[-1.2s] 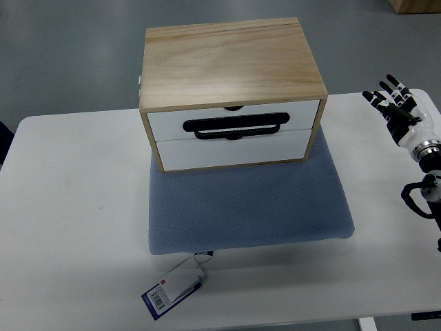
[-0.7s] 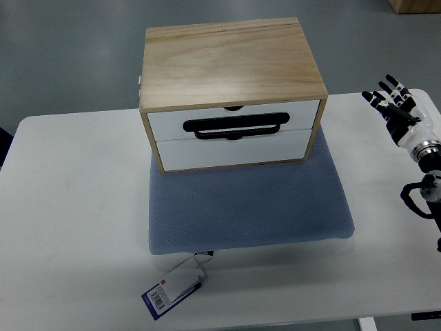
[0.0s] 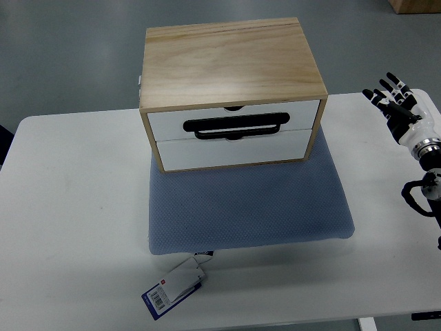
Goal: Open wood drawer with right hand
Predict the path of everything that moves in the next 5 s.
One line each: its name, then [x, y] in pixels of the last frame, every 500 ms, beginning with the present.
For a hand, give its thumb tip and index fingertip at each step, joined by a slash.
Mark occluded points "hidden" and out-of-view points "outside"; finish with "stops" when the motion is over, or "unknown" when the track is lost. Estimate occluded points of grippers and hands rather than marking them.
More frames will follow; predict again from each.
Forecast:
black and white robot hand: [378, 105]/[389, 74] outside outside outside outside [279, 109]/[226, 46] [274, 122]/[224, 67] [264, 142]/[220, 98] [250, 153]/[213, 111] [245, 163]/[215, 120] [251, 170]/[222, 129]

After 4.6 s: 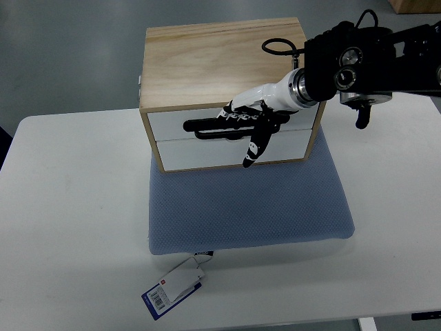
white wooden drawer with black handle: [234, 121] [235, 124] [236, 130] [239, 141] [240, 144] [238, 140] stops
black and white robot hand: [245, 165]/[217, 121] [253, 172]/[223, 132] [263, 183]/[229, 148] [278, 203]/[233, 170] [282, 205]/[234, 175] [275, 195]/[230, 161] [269, 185]/[225, 149] [265, 175]/[221, 139] [258, 150]/[212, 111] [245, 105]/[199, 59] outside

